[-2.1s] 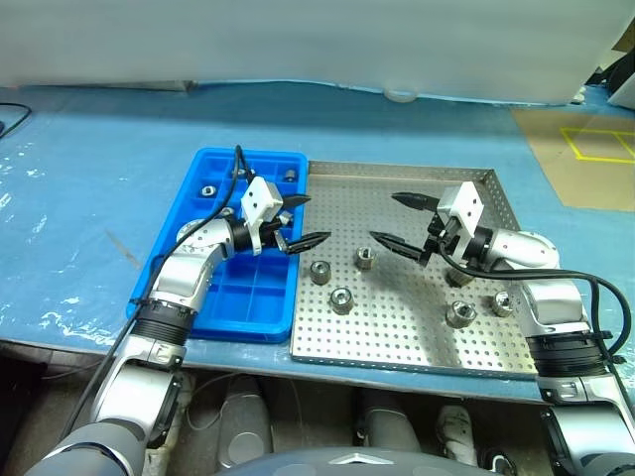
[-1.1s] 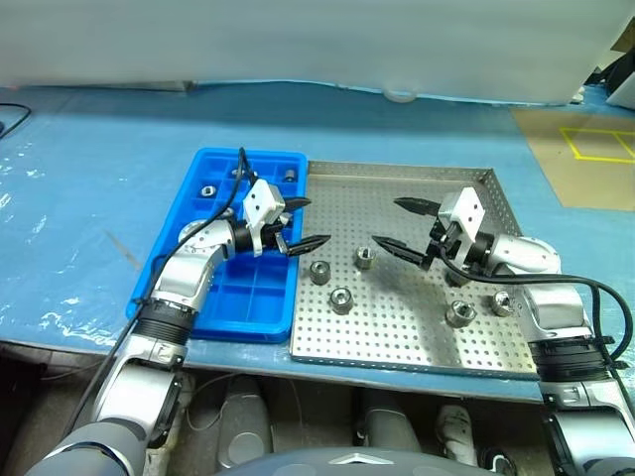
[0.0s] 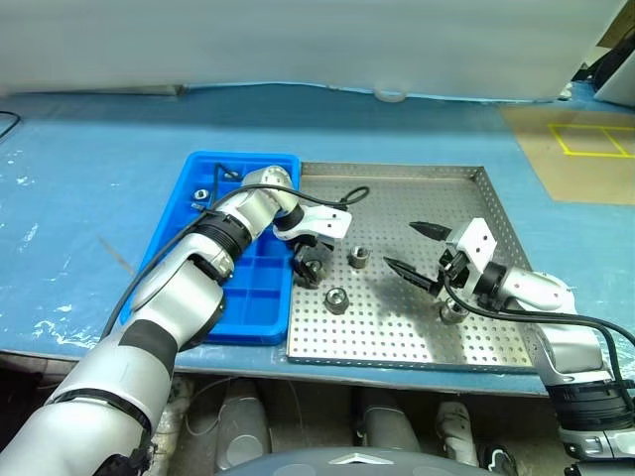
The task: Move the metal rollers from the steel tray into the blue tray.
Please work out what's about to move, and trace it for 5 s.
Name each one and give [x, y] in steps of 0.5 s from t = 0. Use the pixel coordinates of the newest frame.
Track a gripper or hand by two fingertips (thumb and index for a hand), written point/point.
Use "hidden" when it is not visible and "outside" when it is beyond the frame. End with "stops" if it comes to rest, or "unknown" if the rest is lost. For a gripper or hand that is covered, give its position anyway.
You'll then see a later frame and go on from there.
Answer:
metal roller: [314, 271] [325, 242] [318, 210] [231, 196] [217, 210] [222, 220] [198, 232] [174, 244] hidden hidden hidden
metal roller: [336, 300] [337, 300] [342, 301] [358, 305] [371, 306] [366, 305] [348, 302] [330, 300] [306, 275] [272, 235] [225, 223]
metal roller: [358, 257] [359, 257] [365, 259] [385, 264] [400, 267] [394, 265] [373, 261] [351, 257] [355, 257] [367, 260] [389, 266]
metal roller: [453, 311] [454, 311] [459, 316] [470, 328] hidden hidden hidden [443, 304] [450, 310] [462, 318] [471, 328]
metal roller: hidden hidden [454, 273] hidden hidden hidden hidden [440, 264] [447, 269] [460, 277] hidden
metal roller: hidden hidden [498, 301] hidden [548, 338] [544, 335] hidden hidden hidden hidden hidden
left gripper: [332, 249]/[314, 285] [338, 232]/[333, 254] [323, 200]/[334, 215] [225, 184]/[246, 189] [207, 198]/[231, 200] [222, 209]/[250, 209] [277, 240]/[286, 256] [331, 272]/[321, 304] [315, 262]/[311, 285] [274, 224]/[283, 237] [219, 214]/[242, 216]
right gripper: [409, 224]/[383, 258] [392, 209]/[370, 245] [365, 191]/[348, 231] [320, 183]/[311, 223] [315, 192]/[308, 231] [332, 195]/[322, 234] [369, 209]/[352, 246] [406, 222]/[382, 257] [388, 217]/[367, 254] [343, 207]/[334, 246] [300, 207]/[303, 250]

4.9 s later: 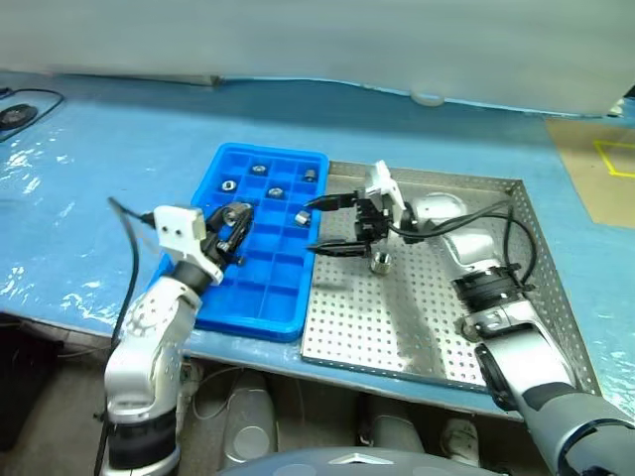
metal roller: hidden [256, 213] [258, 212] [256, 213] [210, 228] [178, 242] [172, 245] [193, 235] hidden [224, 221] [192, 234]
metal roller: [236, 214] [182, 258] [208, 259] [233, 265] hidden [155, 318] [155, 318] hidden hidden hidden hidden
metal roller: [381, 263] [420, 277] [423, 277] [421, 276] [381, 263] [354, 257] [351, 223] [284, 205] hidden hidden hidden
metal roller: [471, 328] hidden hidden hidden [476, 328] [449, 308] [444, 304] [463, 316] [477, 329] [484, 336] [461, 314]
metal roller: hidden [530, 321] [533, 323] hidden [477, 288] [448, 268] hidden [466, 282] hidden hidden [459, 276]
metal roller: hidden [570, 365] [572, 368] [570, 363] hidden hidden [483, 292] hidden hidden hidden [506, 304]
left gripper: [231, 204]/[252, 208] [169, 251]/[199, 248] [191, 241]/[223, 246] [225, 216]/[265, 234] [311, 212]/[332, 242] [347, 239]/[350, 268] [353, 213]/[364, 234] [279, 197]/[300, 207] [245, 207]/[271, 216] [243, 219]/[275, 231] [344, 211]/[361, 242]
right gripper: [304, 205]/[306, 248] [287, 216]/[292, 258] [297, 213]/[300, 255] [317, 208]/[316, 249] [379, 213]/[361, 247] [420, 227]/[392, 259] [397, 219]/[374, 254] [341, 207]/[330, 246] [324, 209]/[319, 249] [330, 214]/[325, 254] [400, 226]/[382, 262]

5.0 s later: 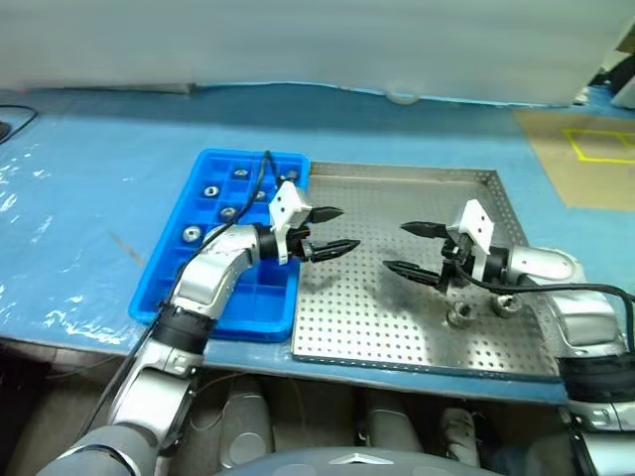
metal roller: [192, 234] [171, 245] hidden [171, 245] [171, 245] [173, 245] [170, 247] [164, 251] [170, 249] [181, 243] [198, 235]
metal roller: hidden [192, 283] [192, 284] [176, 215] [404, 262] [399, 264] [398, 263] [396, 266] [379, 254] [330, 209] [270, 211]
metal roller: [461, 314] [443, 303] [443, 303] [443, 303] [443, 303] [446, 304] [444, 303] [441, 302] [447, 306] [457, 312] [470, 323]
metal roller: [459, 276] [442, 264] [442, 264] [442, 264] [443, 264] [446, 265] [444, 263] [439, 262] [445, 266] [455, 272] [465, 279]
metal roller: [506, 304] [483, 291] [483, 291] [483, 291] hidden hidden hidden [481, 288] [487, 293] [497, 301] hidden
left gripper: [344, 211]/[361, 242] [382, 242]/[390, 277] [380, 246]/[388, 281] [375, 242]/[383, 277] [362, 236]/[372, 270] [351, 234]/[363, 267] [373, 238]/[383, 271] [397, 245]/[406, 275] [381, 241]/[393, 264] [328, 199]/[345, 214] [262, 202]/[284, 212]
right gripper: [400, 226]/[382, 262] [449, 264]/[424, 294] [447, 253]/[423, 285] [438, 248]/[414, 280] [438, 245]/[414, 277] [427, 244]/[405, 276] [445, 257]/[420, 289] [457, 267]/[429, 298] [436, 254]/[409, 285] [383, 223]/[364, 256] [340, 213]/[329, 249]
human hand: outside [227, 180]/[209, 183] [203, 278]/[185, 279] [169, 217]/[163, 209] [406, 256]/[392, 251] [459, 190]/[449, 193] outside outside outside outside outside

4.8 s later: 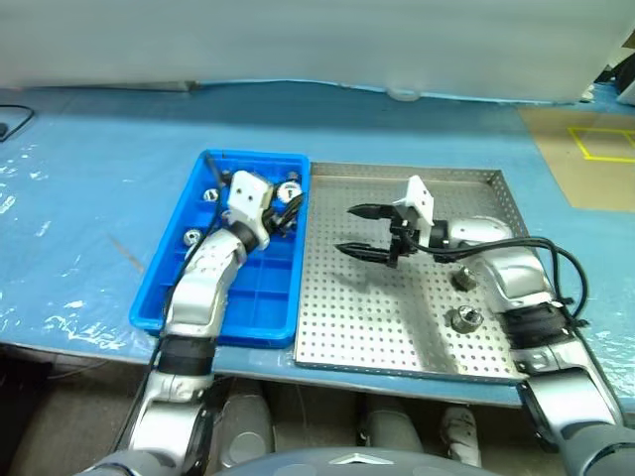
metal roller: [192, 238] [206, 231] [208, 230] [199, 233] [179, 242] [167, 248] [166, 249] hidden hidden [232, 221] [223, 224]
metal roller: [290, 192] [241, 238] [232, 261] hidden [193, 277] [192, 278] [190, 279] hidden hidden [248, 253] [250, 252]
metal roller: [466, 319] [475, 328] [475, 329] [469, 321] [452, 307] [442, 301] [418, 285] [360, 241] [306, 208] [294, 217] [290, 232]
metal roller: [465, 279] hidden hidden [463, 278] [450, 269] [440, 262] [440, 262] hidden hidden [507, 301] [498, 295]
metal roller: hidden hidden hidden [507, 306] hidden [482, 285] [482, 285] hidden hidden [547, 340] [539, 332]
left gripper: [284, 182]/[304, 194] [228, 231]/[254, 238] [212, 239]/[253, 248] [282, 215]/[313, 241] [353, 213]/[370, 250] [375, 226]/[384, 267] [353, 231]/[363, 270] [304, 222]/[323, 257] [256, 217]/[284, 248] [235, 226]/[266, 256] [249, 224]/[279, 254]
right gripper: [347, 210]/[334, 246] [330, 216]/[322, 253] [331, 218]/[324, 255] [372, 224]/[358, 258] [422, 253]/[401, 284] [444, 281]/[426, 307] [422, 274]/[405, 293] [362, 230]/[347, 251] [306, 198]/[292, 220] [295, 206]/[284, 227] [318, 212]/[308, 237]

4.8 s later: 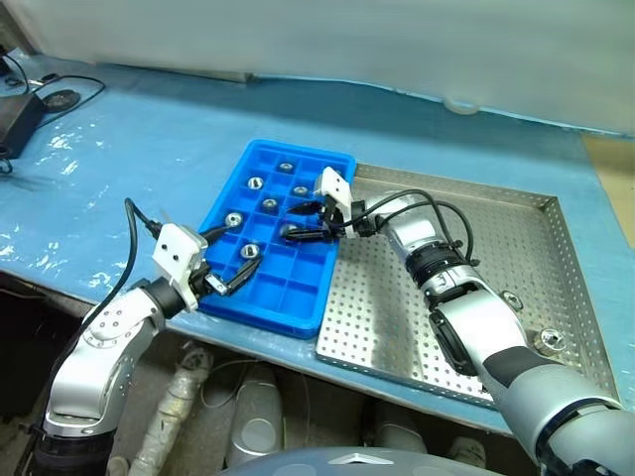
metal roller: [234, 220] [207, 231] [183, 240] [173, 245] [179, 242] [191, 236] [241, 218] [255, 215] [264, 212] [229, 224] [178, 241]
metal roller: hidden hidden hidden [155, 319] hidden hidden [214, 280] [227, 274] [236, 270] hidden hidden
metal roller: [250, 252] hidden hidden hidden hidden hidden [256, 250] [268, 247] [277, 245] hidden hidden
metal roller: [290, 232] hidden hidden hidden hidden [248, 245] [275, 238] hidden hidden hidden hidden
metal roller: [509, 302] [480, 284] [456, 269] [446, 265] [408, 252] [345, 233] [288, 257] [275, 275] [288, 283] [264, 296] [226, 307]
metal roller: [550, 342] [522, 318] [500, 298] hidden hidden hidden [556, 349] [569, 364] [578, 374] [543, 340] [492, 293]
left gripper: [228, 227]/[262, 257] [281, 218]/[305, 251] [325, 212]/[342, 247] [336, 216]/[352, 253] [318, 222]/[336, 257] [284, 228]/[306, 261] [241, 248]/[270, 279] [223, 254]/[257, 283] [233, 243]/[265, 274] [282, 230]/[306, 265] [346, 222]/[361, 260]
right gripper: [286, 210]/[281, 236] [366, 214]/[349, 238] [432, 221]/[407, 243] [447, 246]/[422, 263] [407, 240]/[394, 255] [337, 221]/[334, 242] [275, 248]/[280, 271] [262, 267]/[270, 288] [269, 260]/[280, 291] [328, 239]/[326, 272] [417, 227]/[397, 252]

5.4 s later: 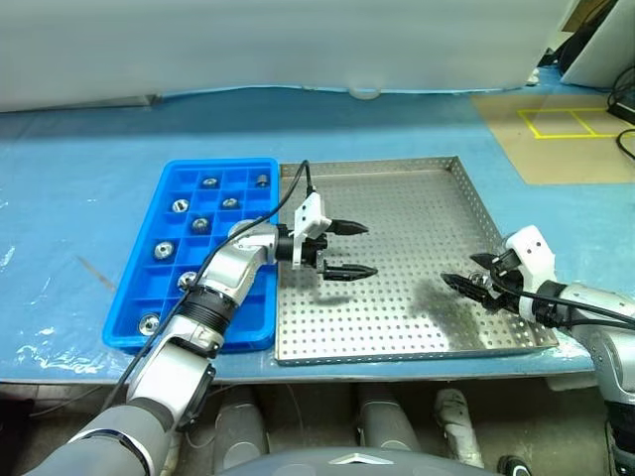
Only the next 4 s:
metal roller: [164, 250] [163, 251] [181, 241] [203, 231] [224, 223] [210, 229] [192, 236] [185, 239] [187, 238]
metal roller: [188, 282] [187, 282] hidden hidden [241, 258] hidden hidden hidden hidden
metal roller: hidden hidden [227, 305] [245, 298] [261, 292] [251, 295] [237, 300] stops
metal roller: [479, 283] [471, 271] [357, 223] [321, 241] [299, 269] [291, 272] [279, 272] stops
left gripper: [369, 230]/[378, 271] [366, 229]/[375, 270] [304, 221]/[322, 257] [278, 230]/[302, 266] [263, 240]/[288, 278] [280, 226]/[304, 261] [294, 210]/[318, 242] [293, 203]/[318, 233] [287, 199]/[315, 228]
right gripper: [469, 257]/[440, 275] [474, 261]/[455, 274] [355, 212]/[345, 231] [317, 223]/[315, 249] [295, 241]/[300, 276] [339, 219]/[331, 252] [392, 197]/[370, 224] [412, 185]/[383, 208] [409, 178]/[380, 202]

